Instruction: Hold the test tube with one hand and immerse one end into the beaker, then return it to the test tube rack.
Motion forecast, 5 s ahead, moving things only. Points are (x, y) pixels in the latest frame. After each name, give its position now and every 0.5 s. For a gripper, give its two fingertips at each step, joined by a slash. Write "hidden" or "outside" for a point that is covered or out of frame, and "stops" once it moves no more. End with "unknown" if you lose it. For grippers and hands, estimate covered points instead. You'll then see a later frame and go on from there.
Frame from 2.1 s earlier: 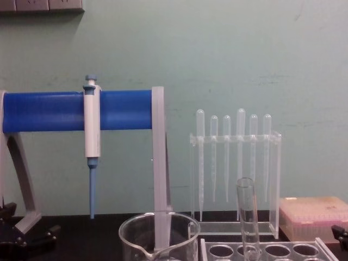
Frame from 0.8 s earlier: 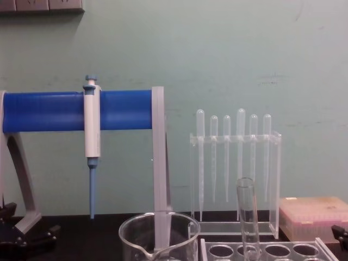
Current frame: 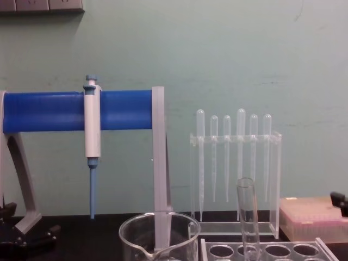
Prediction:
glass test tube with liquid: (250, 246) (250, 246) (250, 246) (250, 246) (250, 246) (250, 246) (250, 246) (252, 246) (253, 241) (259, 214) (262, 181)
robot's right gripper: (336, 198)/outside (335, 188)/outside (324, 243)/(328, 193) (278, 254)/(282, 203) (241, 248)/(251, 201) (239, 248)/(251, 203) (240, 237)/(247, 209) (244, 227)/(247, 216) (248, 220)/(251, 210) (255, 186)/(258, 178) (260, 149)/(264, 143)

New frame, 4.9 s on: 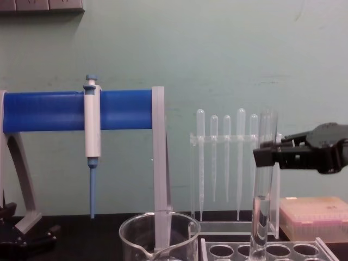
glass test tube with liquid: (263, 188) (259, 153) (260, 142) (260, 137) stops
robot's right gripper: (260, 158)/(264, 152) (257, 122)/(260, 117) (257, 105)/(261, 101) stops

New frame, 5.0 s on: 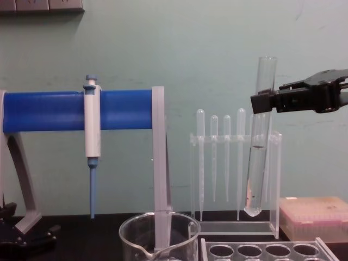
glass test tube with liquid: (260, 136) (260, 136) (260, 136) (260, 136) (260, 136) (260, 136) (260, 136) (256, 135) (242, 127) (228, 120) (207, 119)
robot's right gripper: (258, 106)/(261, 102) (258, 106)/(261, 102) (258, 106)/(261, 102) (258, 106)/(261, 102) (258, 106)/(261, 102) (258, 106)/(261, 102) (258, 106)/(261, 102) (258, 106)/(261, 102) (258, 106)/(261, 102) (251, 99)/(255, 94) (194, 81)/(199, 77)

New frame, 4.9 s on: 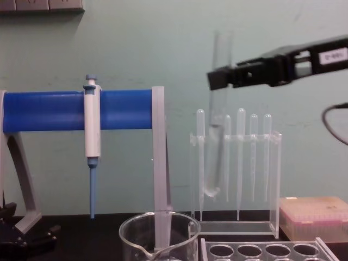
glass test tube with liquid: (217, 115) (179, 132) (170, 158) (169, 187) (167, 215) (167, 227) (166, 232) stops
robot's right gripper: (213, 83)/(218, 79) (168, 98)/(174, 93) (158, 148)/(164, 142) (159, 176)/(165, 170) (161, 188)/(167, 181) (160, 202)/(167, 195) (159, 209)/(165, 202) stops

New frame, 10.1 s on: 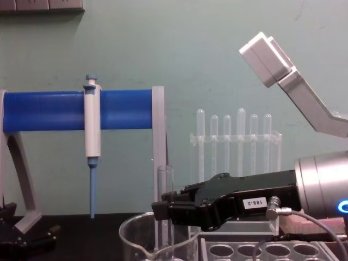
glass test tube with liquid: (165, 234) (165, 234) (165, 234) (165, 234) (165, 202) (171, 163) (202, 100) (263, 118) (275, 156) (271, 182) (265, 190)
robot's right gripper: (159, 211)/(165, 203) (159, 211)/(165, 203) (159, 211)/(165, 203) (159, 211)/(165, 203) (158, 194)/(164, 186) (160, 128)/(166, 122) (195, 56)/(201, 53) (270, 84)/(274, 80) (278, 127)/(282, 122) (268, 156)/(272, 150) (262, 162)/(266, 156)

